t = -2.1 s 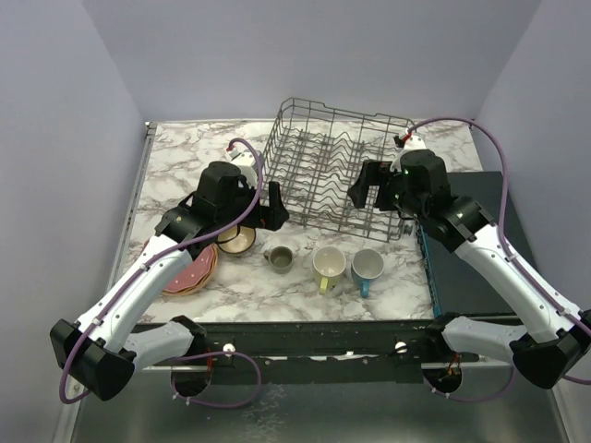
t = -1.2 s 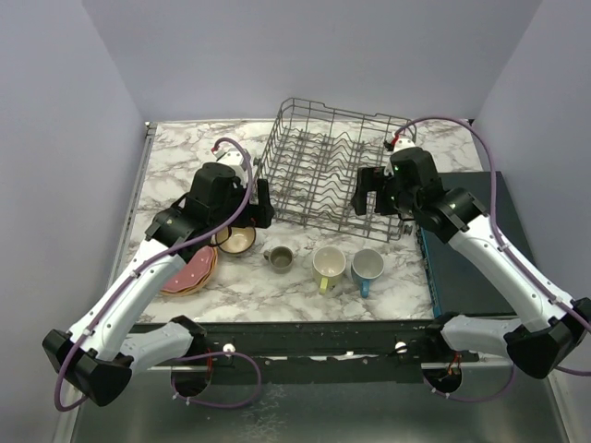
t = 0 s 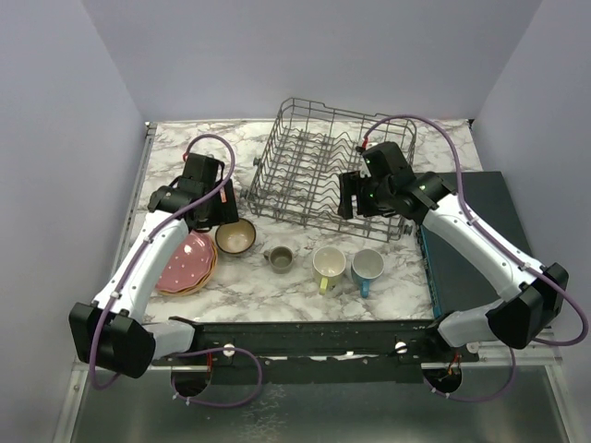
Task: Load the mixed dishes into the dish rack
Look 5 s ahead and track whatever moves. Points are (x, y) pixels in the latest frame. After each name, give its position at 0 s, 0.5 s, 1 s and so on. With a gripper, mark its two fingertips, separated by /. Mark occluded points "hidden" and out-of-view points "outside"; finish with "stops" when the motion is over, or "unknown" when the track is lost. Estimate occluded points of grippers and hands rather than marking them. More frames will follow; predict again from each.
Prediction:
dark brown bowl with beige interior: (235, 237) (235, 237) (235, 237) (235, 237) (235, 237) (238, 236) (243, 234) (245, 233) (250, 229) (263, 217) (275, 201)
robot's left gripper: (203, 223)/(232, 218) (204, 228)/(227, 223) (210, 226)/(228, 222) (210, 227)/(227, 225) (213, 230)/(227, 228) (219, 232)/(227, 231) (223, 237)/(227, 236) (224, 235)/(227, 234) (230, 234)/(232, 233) (247, 221)/(249, 221) (260, 206)/(262, 205)
robot's right gripper: (340, 212)/(366, 207) (340, 214)/(364, 210) (340, 216)/(364, 212) (341, 218)/(365, 214) (341, 219)/(365, 215) (342, 221)/(366, 217) (342, 224)/(366, 221) (341, 225)/(364, 221) (339, 224)/(364, 221) (321, 216)/(346, 215) (309, 202)/(327, 205)

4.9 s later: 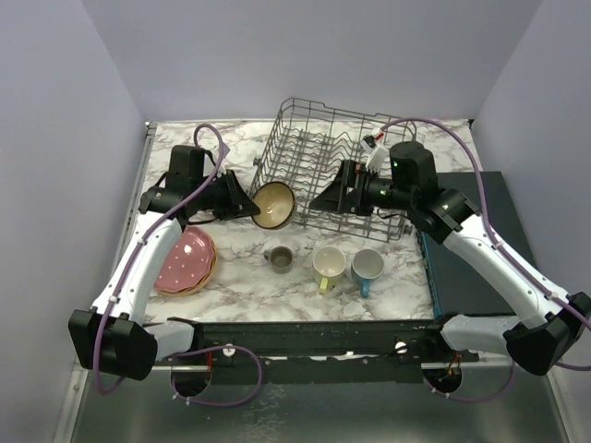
dark brown bowl with beige interior: (273, 205) (279, 190) (282, 186) (282, 186) (283, 186) (283, 186) (284, 187) (286, 190) (295, 185) (324, 169) (349, 157)
robot's left gripper: (257, 210)/(259, 209) (264, 196)/(266, 195) (268, 192)/(270, 191) (270, 192)/(271, 191) (270, 191)/(272, 190) (271, 192)/(272, 191) (271, 194)/(272, 193) (270, 196)/(275, 192) (266, 200)/(276, 193) (253, 207)/(267, 201) (247, 224)/(262, 218)
robot's right gripper: (311, 205)/(331, 207) (304, 196)/(320, 204) (299, 184)/(312, 195) (293, 181)/(305, 192) (293, 181)/(303, 192) (294, 182)/(302, 191) (294, 183)/(301, 192) (295, 185)/(304, 193) (301, 179)/(313, 187) (321, 166)/(338, 170) (338, 154)/(360, 155)

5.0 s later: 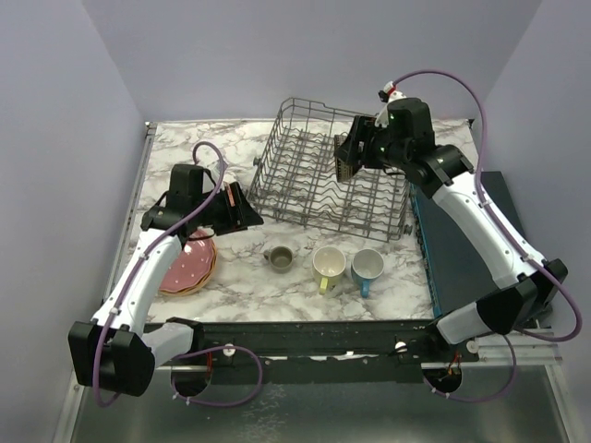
dark brown bowl with beige interior: (348, 158) (361, 152) (370, 152) (378, 153) (385, 154) (387, 155) stops
robot's left gripper: (247, 225)/(262, 219) (247, 235)/(261, 231) stops
robot's right gripper: (339, 153)/(361, 154) (349, 147)/(373, 145) (356, 147)/(379, 143) (365, 149)/(386, 144) (372, 152)/(391, 145) (374, 150)/(393, 143) (377, 150)/(395, 142) (377, 155)/(394, 146) (376, 154)/(396, 145) stops

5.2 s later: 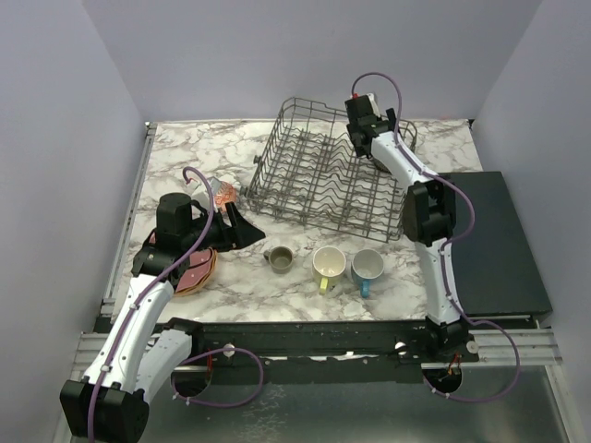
robot's left gripper: (249, 235)/(264, 233) (248, 234)/(264, 233) (236, 219)/(256, 216) (217, 209)/(240, 202) (198, 200)/(222, 191) (182, 206)/(203, 195) (188, 206)/(206, 196) (193, 206)/(205, 201) (198, 208)/(202, 206) (200, 205)/(202, 204) (192, 199)/(193, 198)
robot's right gripper: (373, 149)/(400, 140) (371, 144)/(402, 139) (371, 148)/(404, 146) (363, 155)/(393, 156) (351, 174)/(375, 175) (352, 184)/(375, 184) (352, 188)/(374, 187) (352, 188)/(374, 188) (350, 189)/(371, 189) stops

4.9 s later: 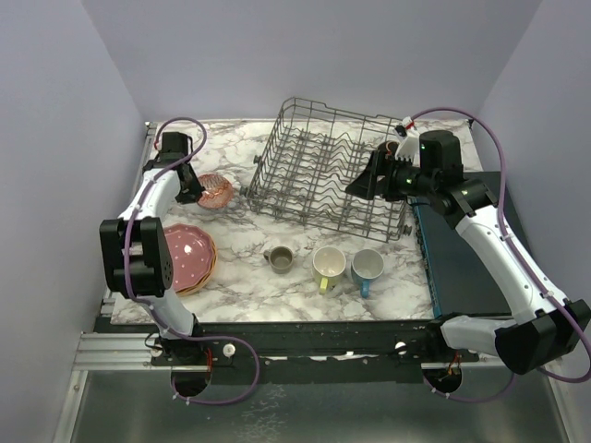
red and blue patterned bowl: (213, 191) (211, 188) (225, 184) (247, 185) (264, 185) (274, 185) (277, 185) (280, 183) stops
robot's left gripper: (193, 200)/(195, 199) (191, 197)/(193, 196) (210, 192)/(212, 191) (240, 194)/(242, 193) (251, 192)/(252, 192) (262, 192)/(263, 191) (266, 192)/(267, 191) (269, 191)/(270, 190) stops
robot's right gripper: (348, 189)/(369, 189) (348, 189)/(369, 189) (345, 189)/(367, 191) (332, 190)/(348, 197) (322, 186)/(334, 197) (303, 188)/(313, 199) (299, 181)/(307, 193) (295, 178)/(302, 190) stops

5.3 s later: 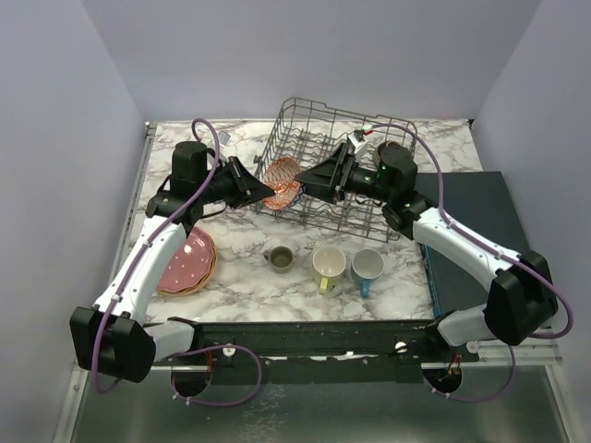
red and blue patterned bowl: (284, 184) (288, 184) (296, 183) (316, 170) (340, 157) (360, 157) (369, 164) (373, 174) (376, 179) (379, 182) (383, 186)
robot's left gripper: (272, 191)/(273, 190) (270, 194)/(275, 190) (267, 195)/(276, 189) (262, 199)/(272, 193) (259, 215)/(270, 210) (258, 228)/(269, 224) (258, 237)/(269, 233) (258, 242)/(269, 238) stops
robot's right gripper: (296, 179)/(300, 189) (298, 179)/(305, 188) (302, 177)/(313, 185) (317, 166)/(333, 170) (333, 151)/(354, 150) (349, 156)/(373, 154) (358, 159)/(382, 154) (358, 170)/(380, 162) (360, 178)/(380, 169) (364, 183)/(383, 174) (371, 185)/(390, 176)

